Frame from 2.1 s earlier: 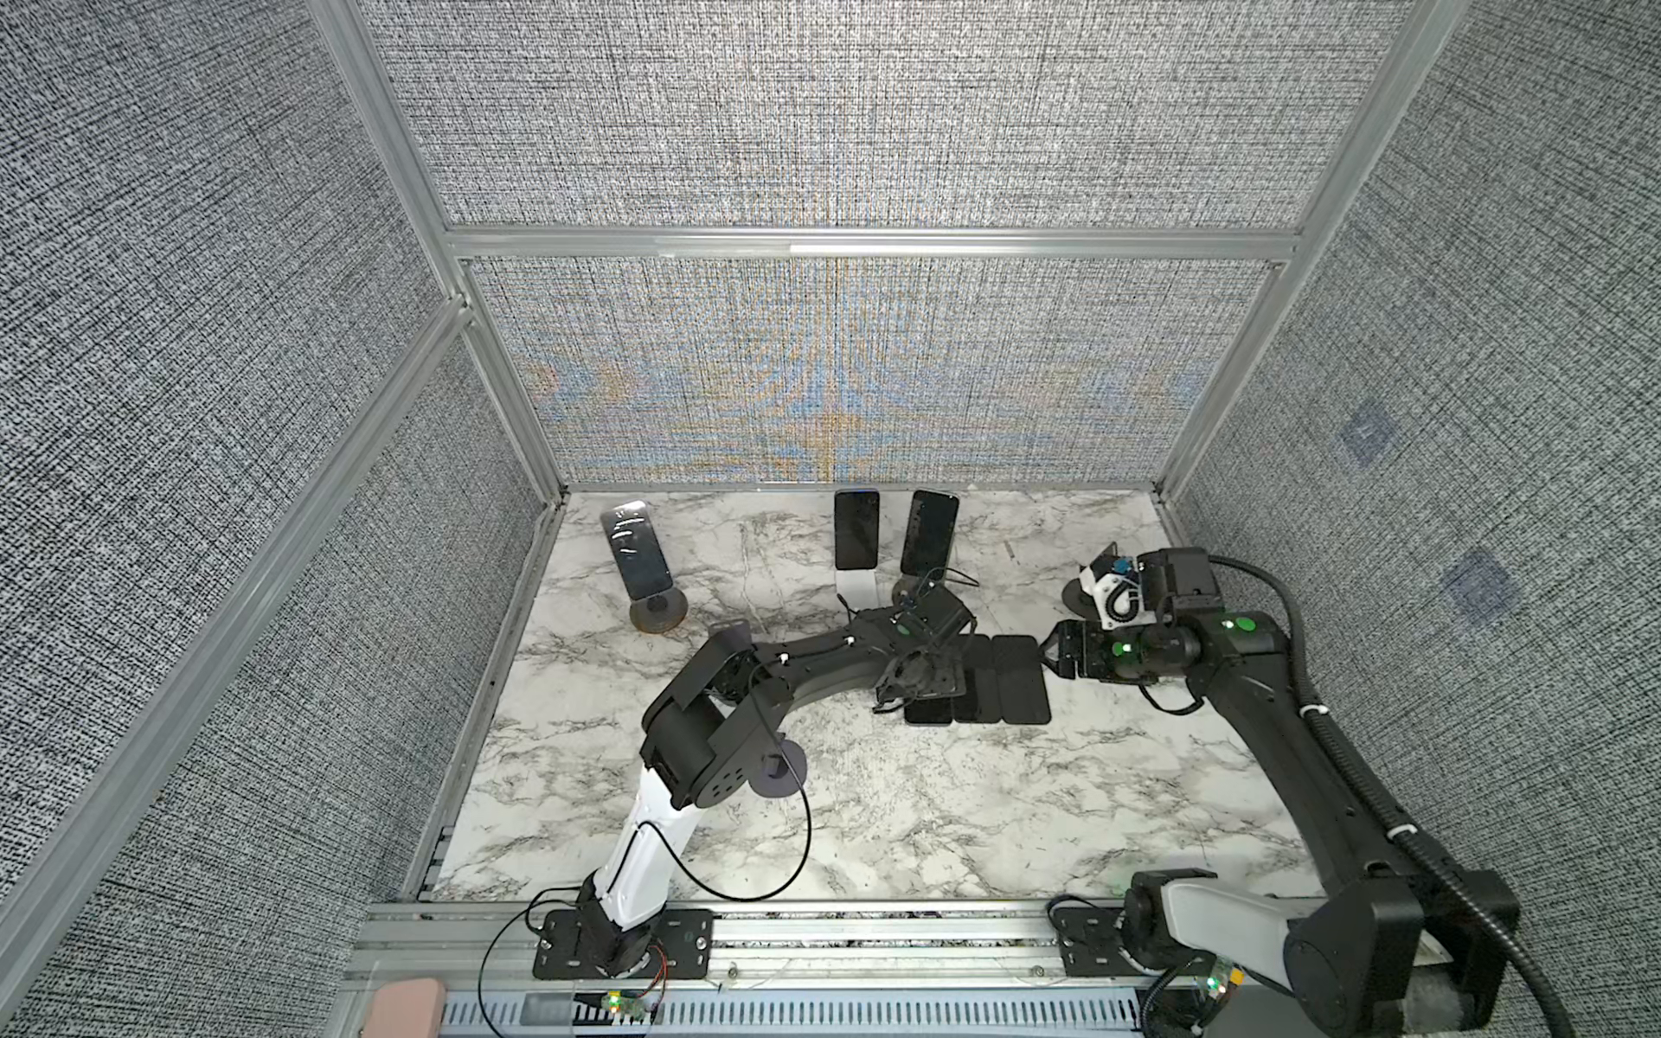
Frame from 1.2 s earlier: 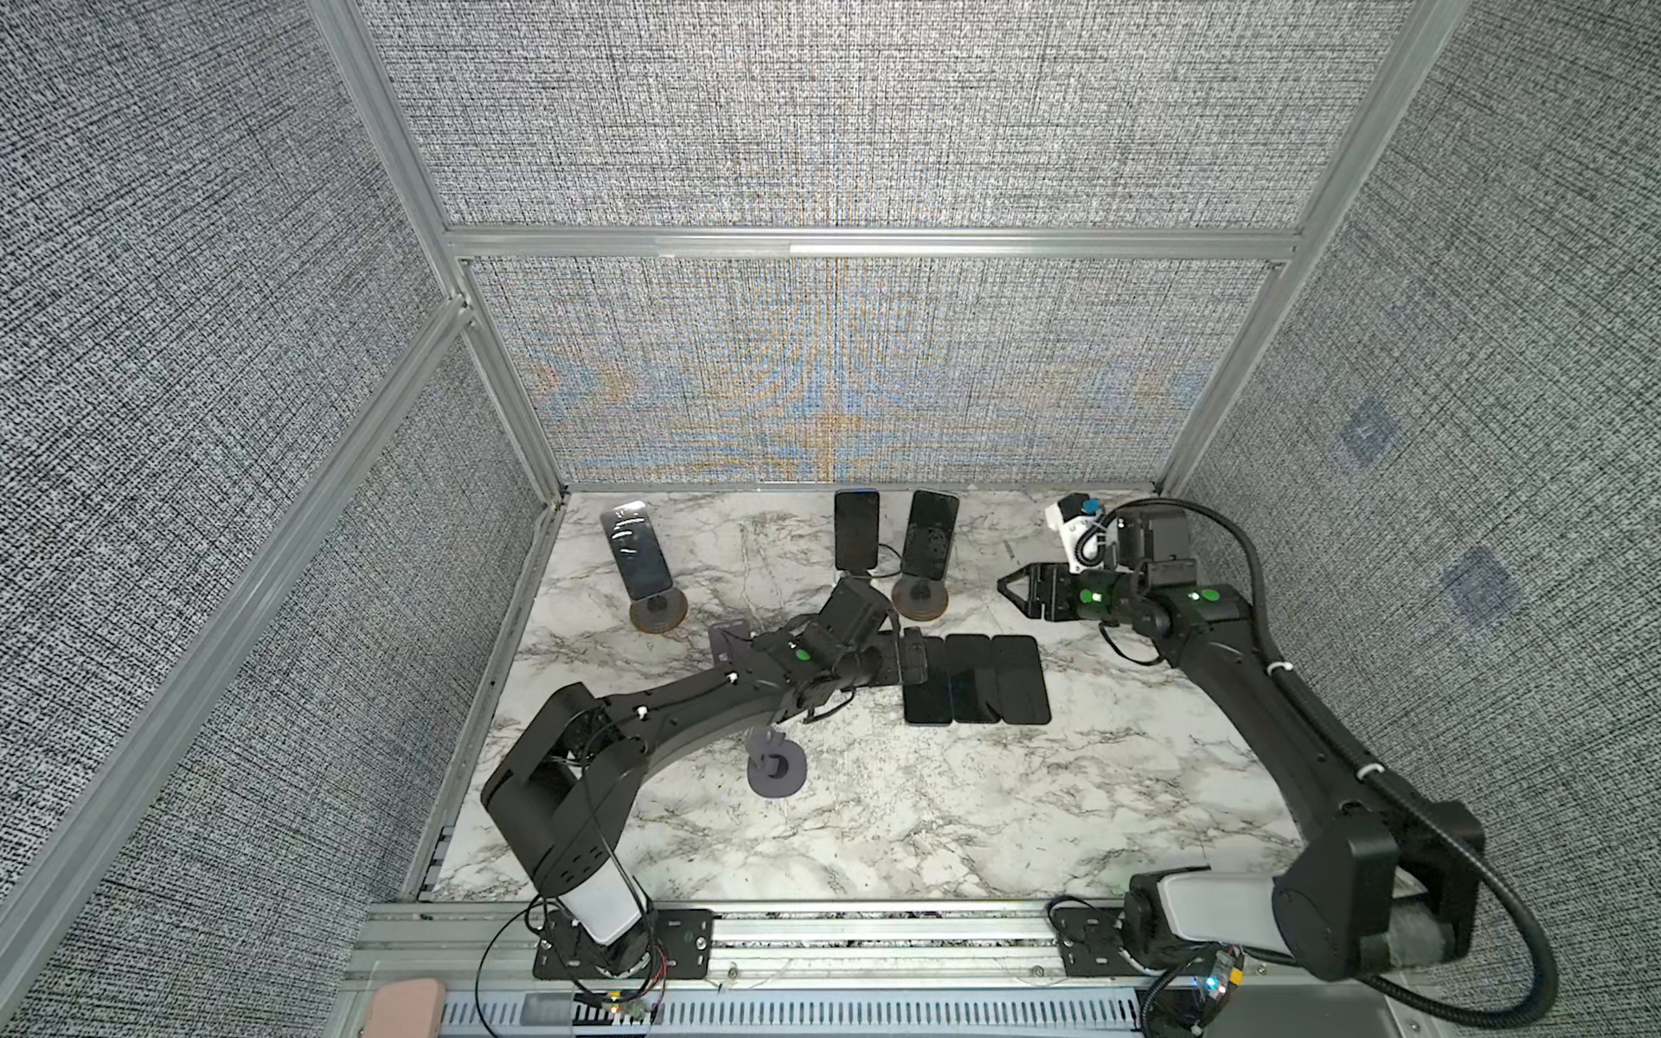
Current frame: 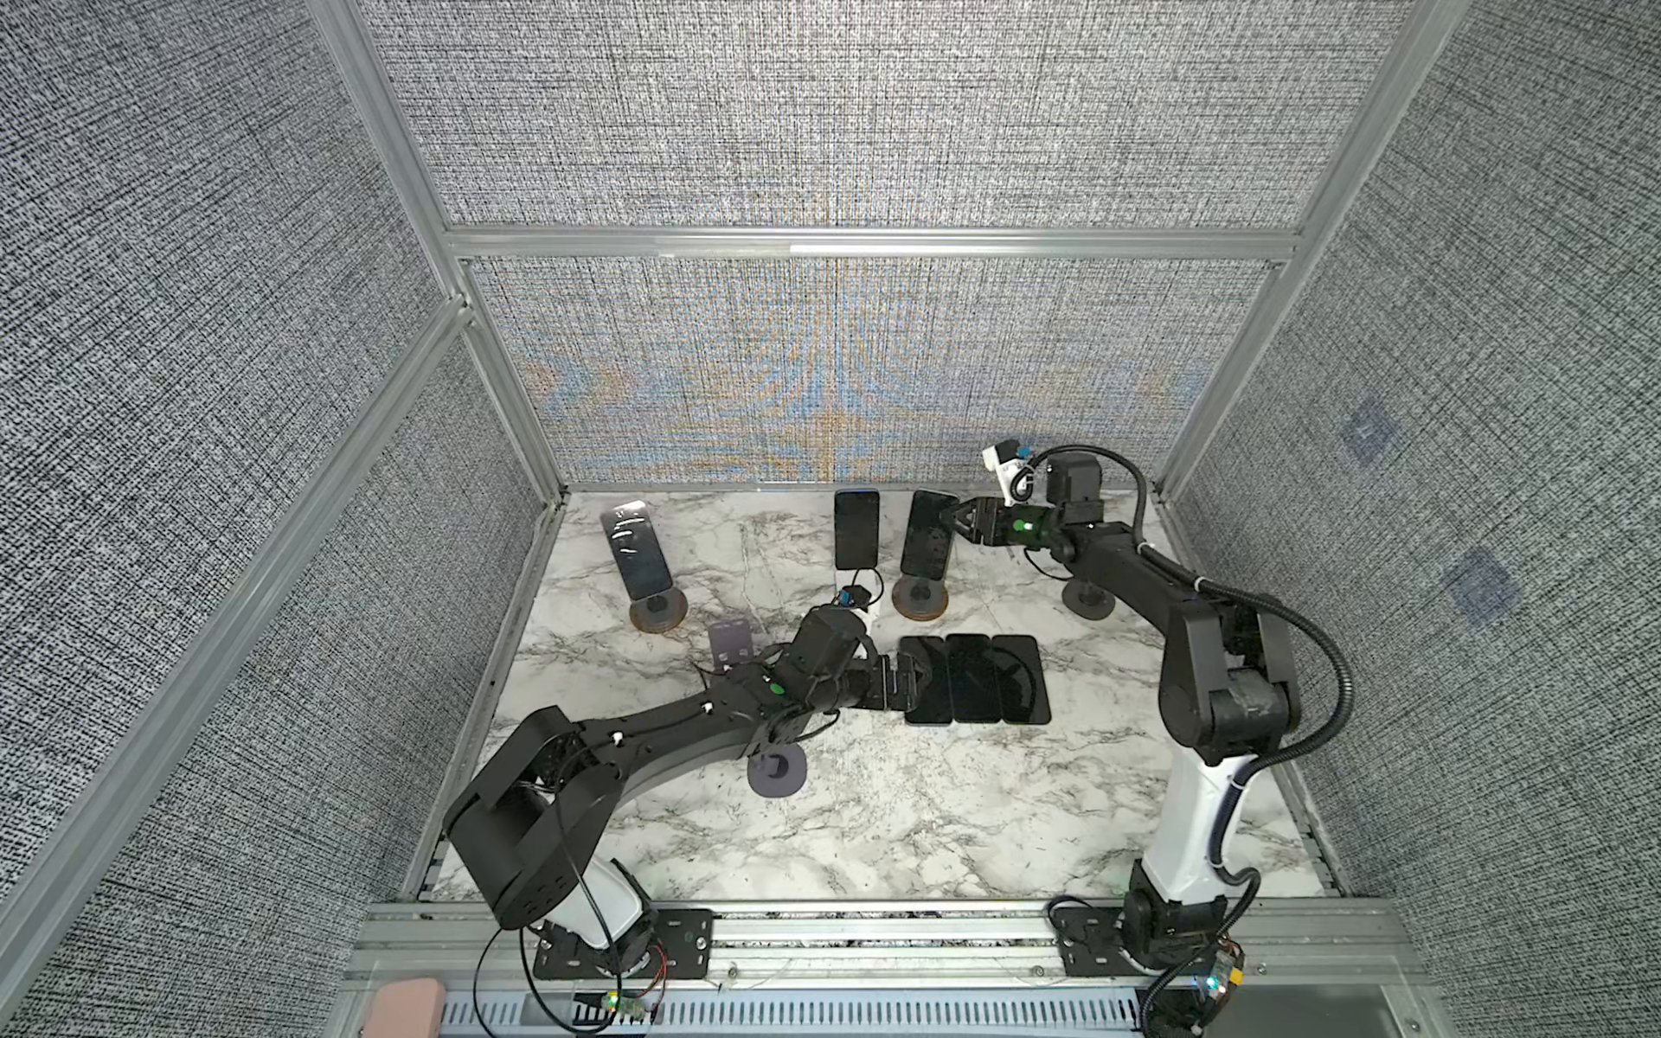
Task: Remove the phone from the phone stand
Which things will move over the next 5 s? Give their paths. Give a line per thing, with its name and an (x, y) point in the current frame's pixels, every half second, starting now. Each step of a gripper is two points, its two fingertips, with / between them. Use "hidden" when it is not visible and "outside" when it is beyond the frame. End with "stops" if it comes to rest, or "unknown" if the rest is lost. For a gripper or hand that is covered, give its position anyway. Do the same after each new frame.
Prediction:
black smartphone: (929, 535) (924, 535) (929, 535) (929, 535) (924, 527) (947, 562) (960, 657) (952, 670) (950, 670) (935, 677) (901, 672)
robot's left gripper: (871, 671)/(928, 675) (875, 671)/(932, 674) (875, 671)/(931, 675) (876, 669)/(932, 673) (875, 668)/(932, 672) (873, 645)/(933, 655) (917, 647)/(977, 670) (932, 659)/(989, 679) (935, 662)/(978, 677) (922, 670)/(966, 683) (862, 664)/(909, 668)
robot's right gripper: (941, 514)/(956, 515) (940, 506)/(946, 506) (935, 509)/(949, 508) (931, 505)/(943, 505) (940, 503)/(942, 503) (974, 526)/(976, 526) (970, 627)/(973, 627) (962, 635)/(965, 635) (960, 634)/(963, 634) (942, 626)/(967, 627) (972, 633)/(1009, 636)

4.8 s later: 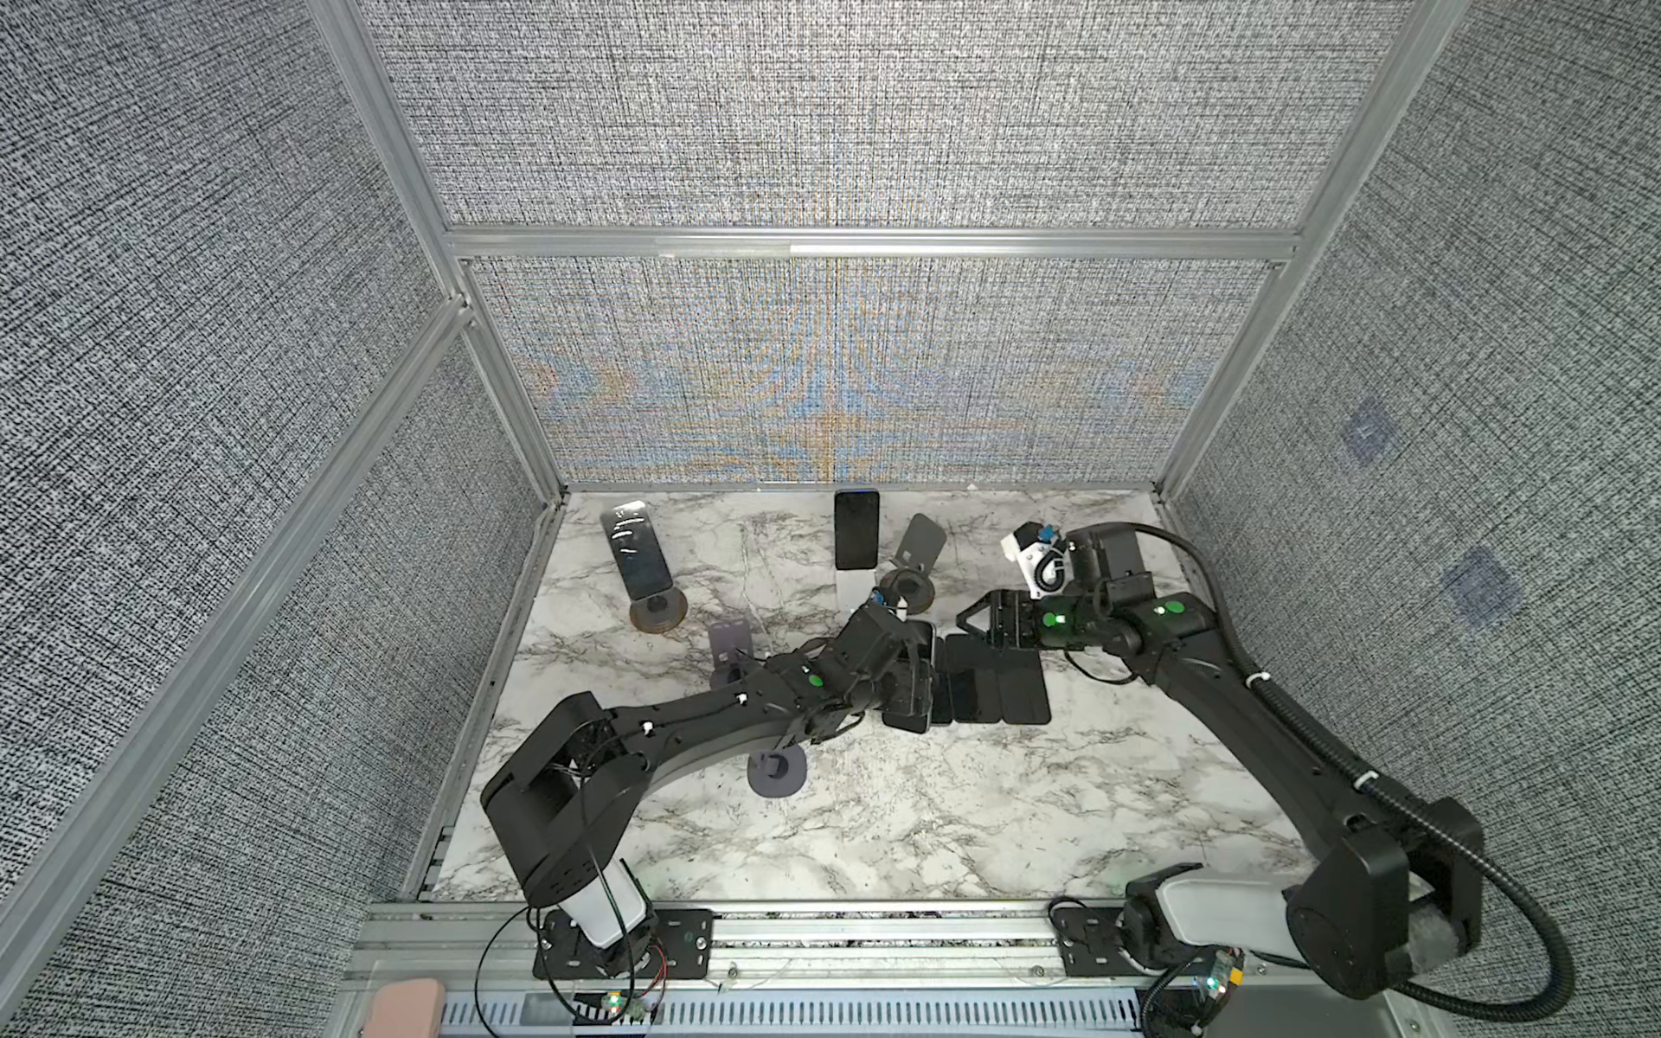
black smartphone: (908, 675) (887, 667) (873, 666) (875, 678) stops
robot's left gripper: (887, 671)/(933, 678) (846, 664)/(893, 667) (852, 666)/(898, 669) (855, 677)/(899, 677) (853, 682)/(908, 681) (857, 685)/(912, 680) (853, 680)/(914, 674) (850, 634)/(914, 634) (832, 533)/(897, 536) (830, 513)/(890, 516) (821, 521)/(879, 520)
robot's right gripper: (958, 621)/(992, 623) (1000, 661)/(1040, 667) (1007, 666)/(1047, 674) (1005, 668)/(1044, 675) (1004, 667)/(1043, 675) (1004, 667)/(1044, 674) (1005, 666)/(1044, 674) (1004, 667)/(1043, 674) (1007, 667)/(1045, 674) (1012, 673)/(1052, 680) (1019, 679)/(1060, 686)

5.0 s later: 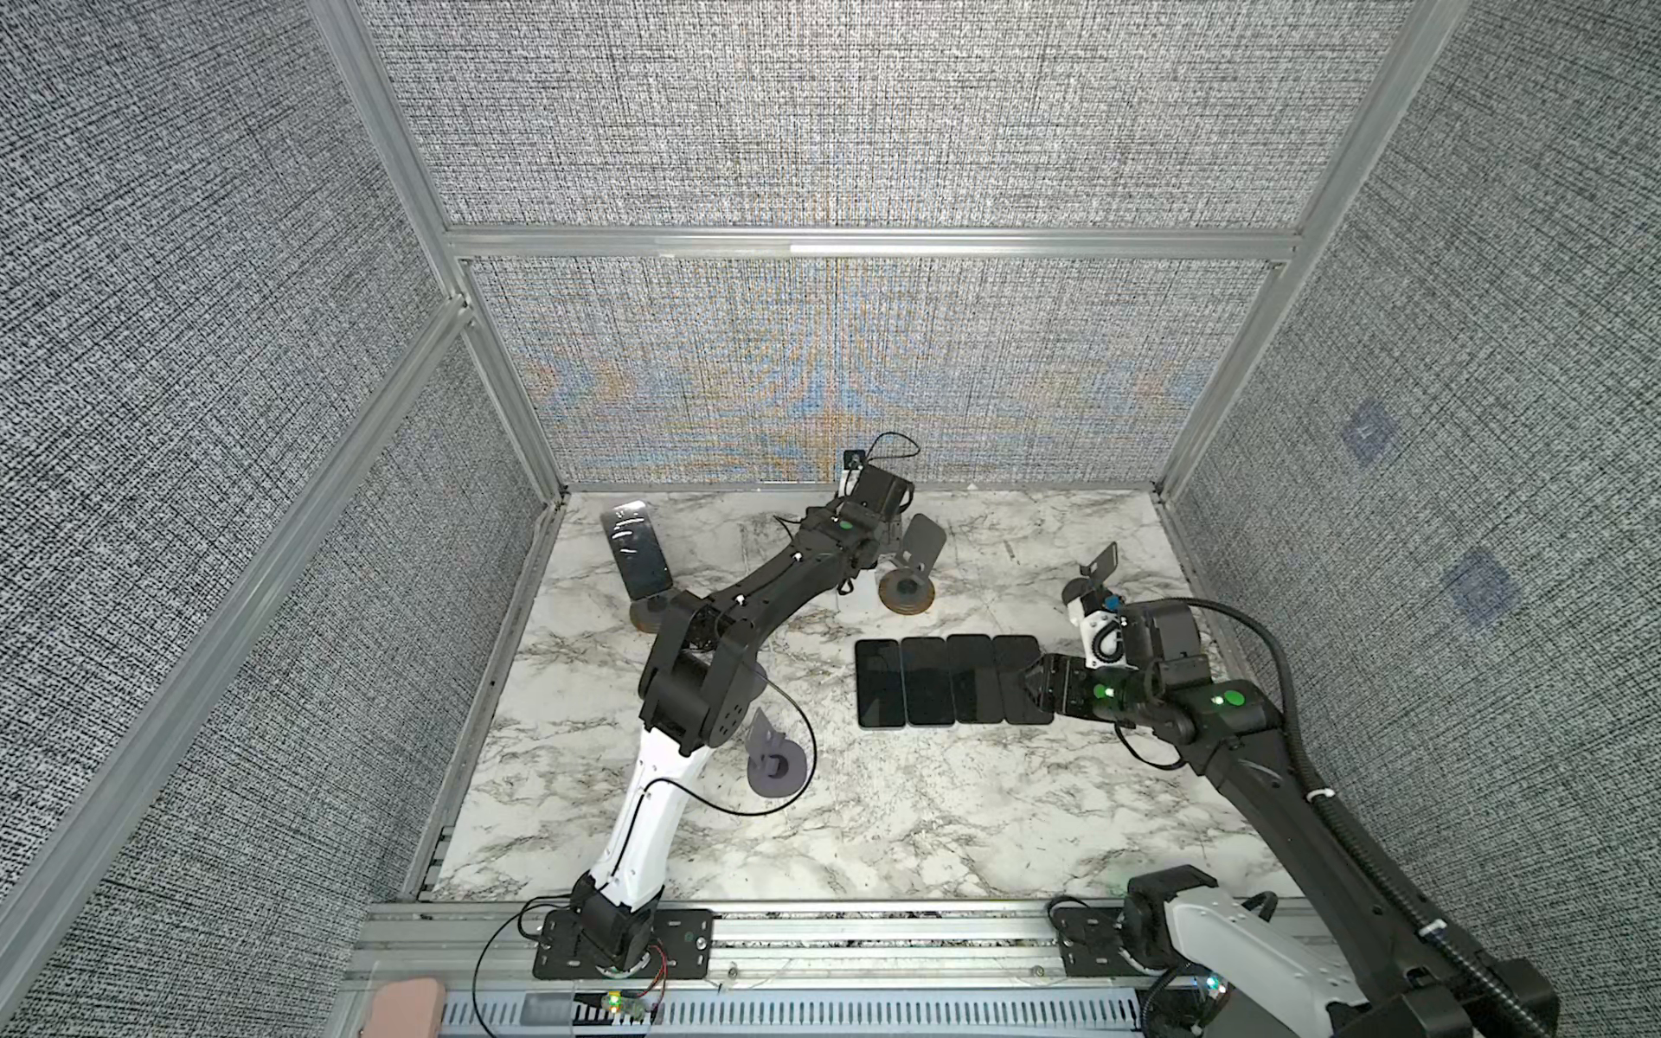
black smartphone: hidden hidden hidden (841, 540) (835, 569) (845, 654) (869, 731) (884, 778) stops
robot's left gripper: (821, 521)/(880, 521) (824, 519)/(875, 519) (827, 518)/(870, 518) (820, 518)/(865, 516) (804, 554)/(852, 553) (816, 628)/(867, 634) (850, 738)/(902, 744) (859, 766)/(909, 768) stops

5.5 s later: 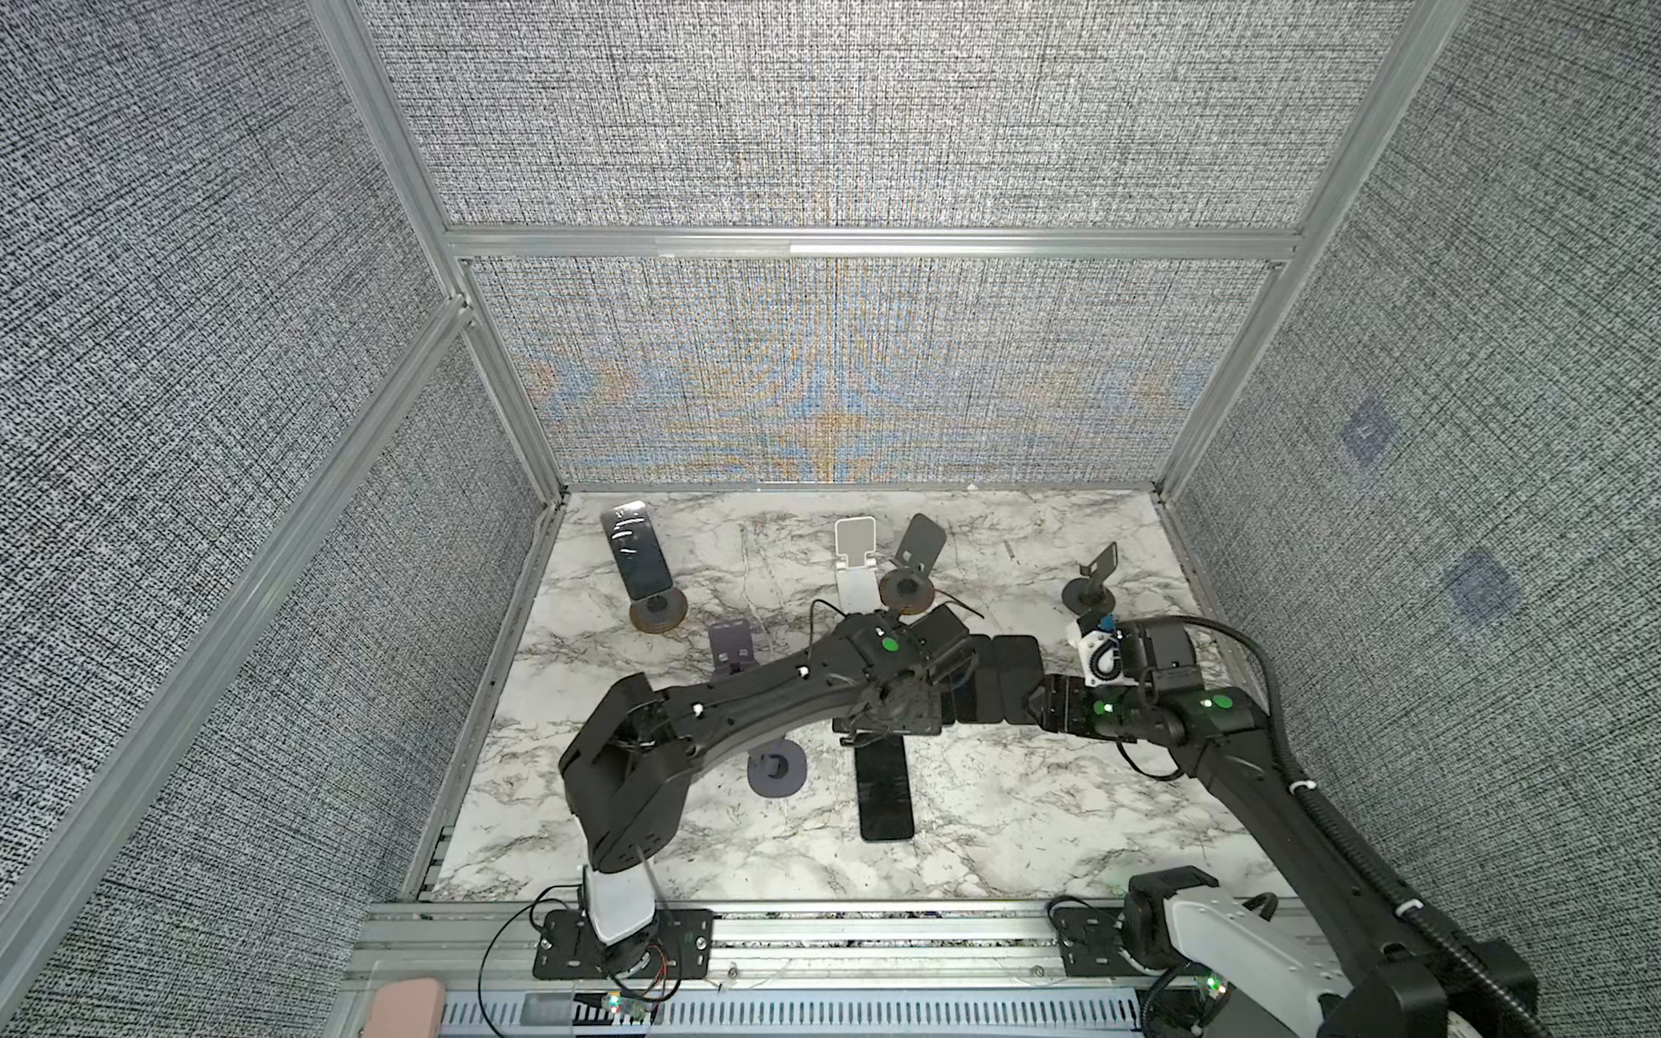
black smartphone: (636, 550) (636, 550) hidden (636, 550) (636, 550) (636, 550) (636, 550) (640, 550) (660, 542) (749, 577) (835, 616)
robot's left gripper: (856, 715)/(918, 717) (752, 640)/(825, 634) (642, 593)/(717, 574) (559, 547)/(628, 520) (582, 529)/(644, 504) (599, 542)/(657, 520) (609, 543)/(657, 526) (612, 542)/(655, 527) (623, 525)/(668, 508) (775, 572)/(816, 563) (828, 599)/(868, 592)
robot's right gripper: (1023, 702)/(1063, 709) (1022, 703)/(1062, 710) (1020, 699)/(1059, 706) (1023, 705)/(1063, 711) (1029, 716)/(1069, 722) (1028, 718)/(1069, 724) (1025, 718)/(1065, 725) (1025, 718)/(1065, 725) (1009, 690)/(1043, 694) (899, 656)/(921, 647) (856, 641)/(876, 635)

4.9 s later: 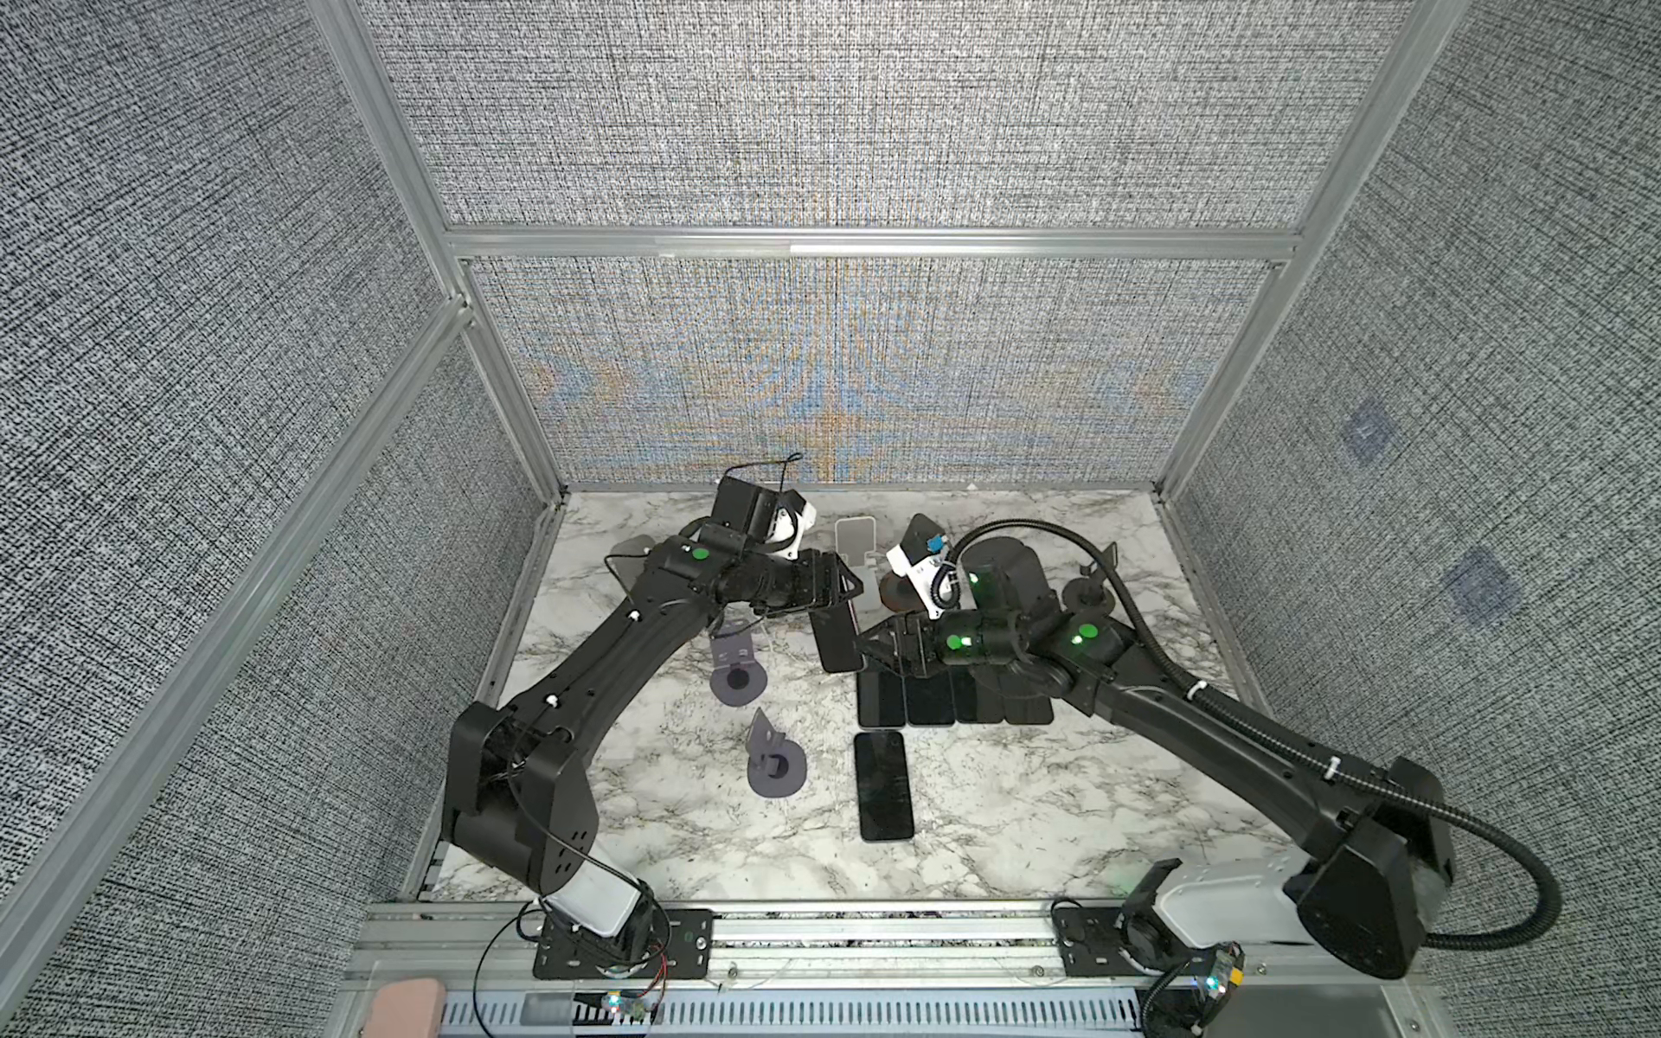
black smartphone: (833, 615) (840, 619) (845, 623) (880, 652) (944, 733) (962, 790) (948, 788) stops
robot's left gripper: (821, 597)/(861, 589) (828, 604)/(869, 596) (831, 604)/(871, 597) (825, 606)/(878, 597) (802, 672)/(863, 666) (829, 727)/(891, 717) (848, 745)/(907, 733) (852, 744)/(911, 732) (858, 746)/(917, 735) (861, 741)/(919, 729) (844, 685)/(908, 680)
robot's right gripper: (855, 643)/(877, 635) (855, 636)/(864, 633) (854, 636)/(866, 633) (867, 639)/(868, 639) (961, 753)/(962, 753) (971, 809)/(973, 810) (959, 800)/(960, 800) (952, 796)/(955, 797) (962, 802)/(974, 807) (954, 792)/(966, 796) (957, 727)/(997, 734)

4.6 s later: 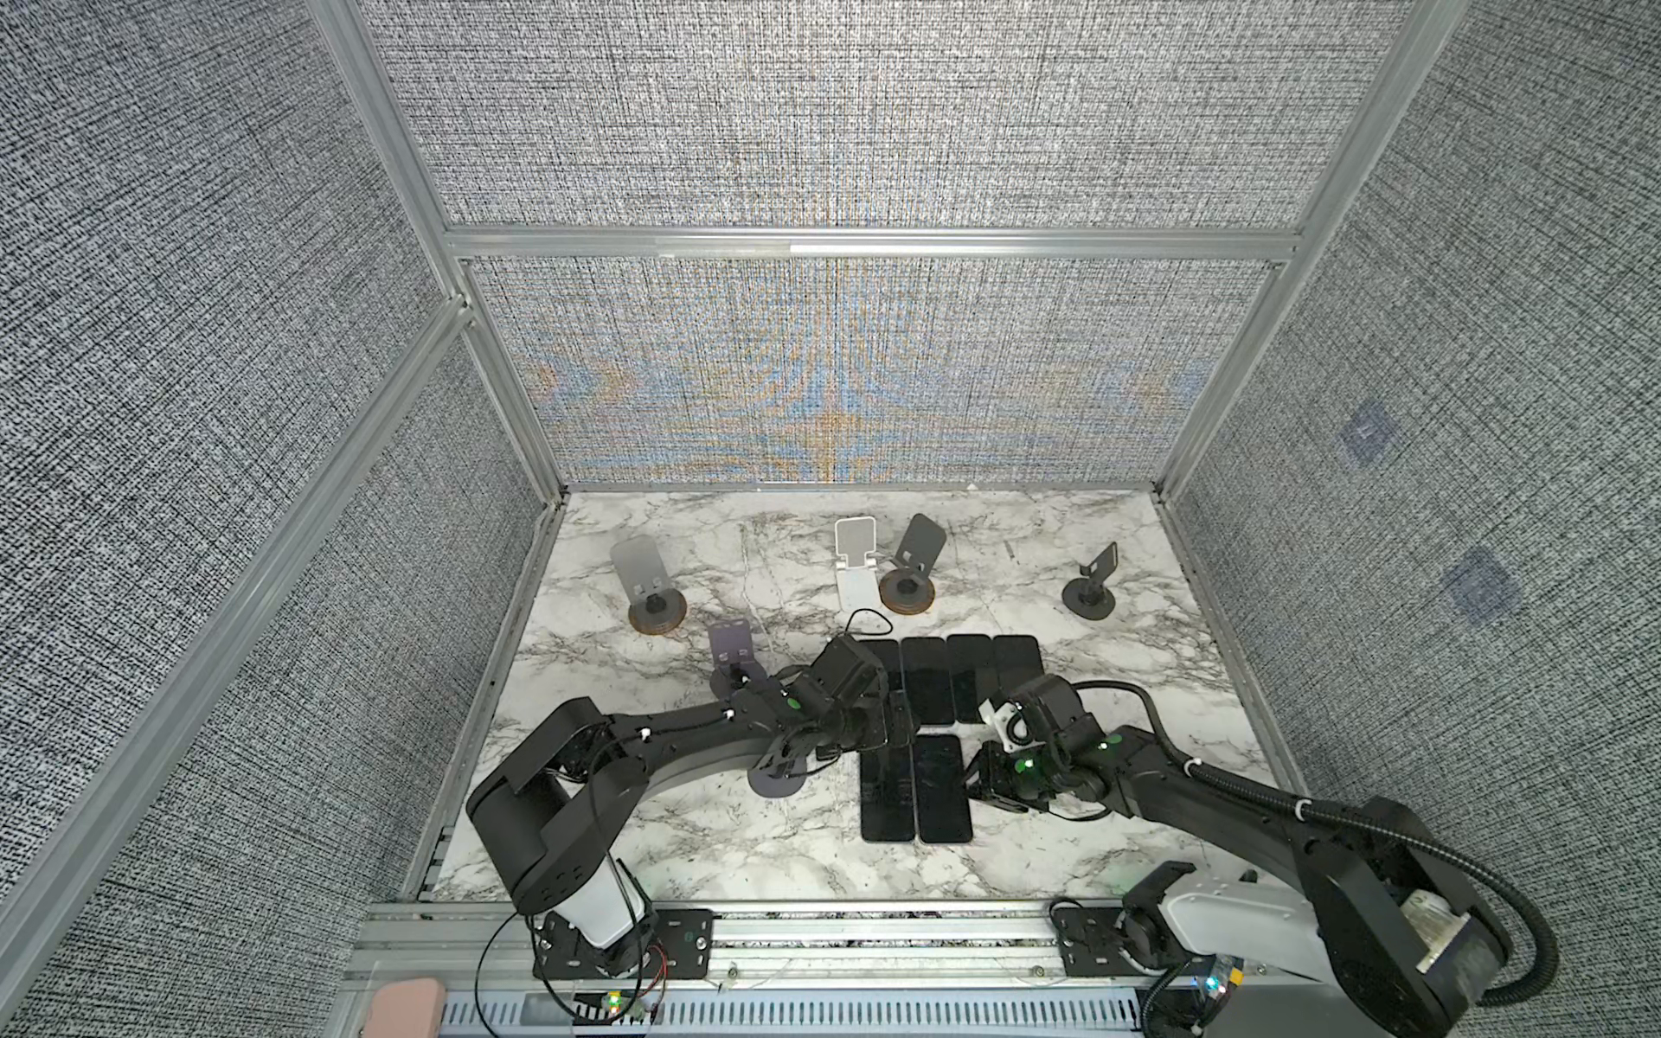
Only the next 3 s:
robot's left gripper: (859, 738)/(918, 726) (824, 660)/(892, 657) (575, 670)/(651, 647) (553, 681)/(621, 659) (575, 636)/(640, 618) (590, 641)/(655, 628) (592, 634)/(657, 622)
robot's right gripper: (953, 789)/(966, 793) (965, 699)/(1023, 705) (1070, 672)/(1142, 676) (1068, 651)/(1137, 654) (1061, 635)/(1129, 635) (1048, 633)/(1112, 634) (1051, 625)/(1116, 629)

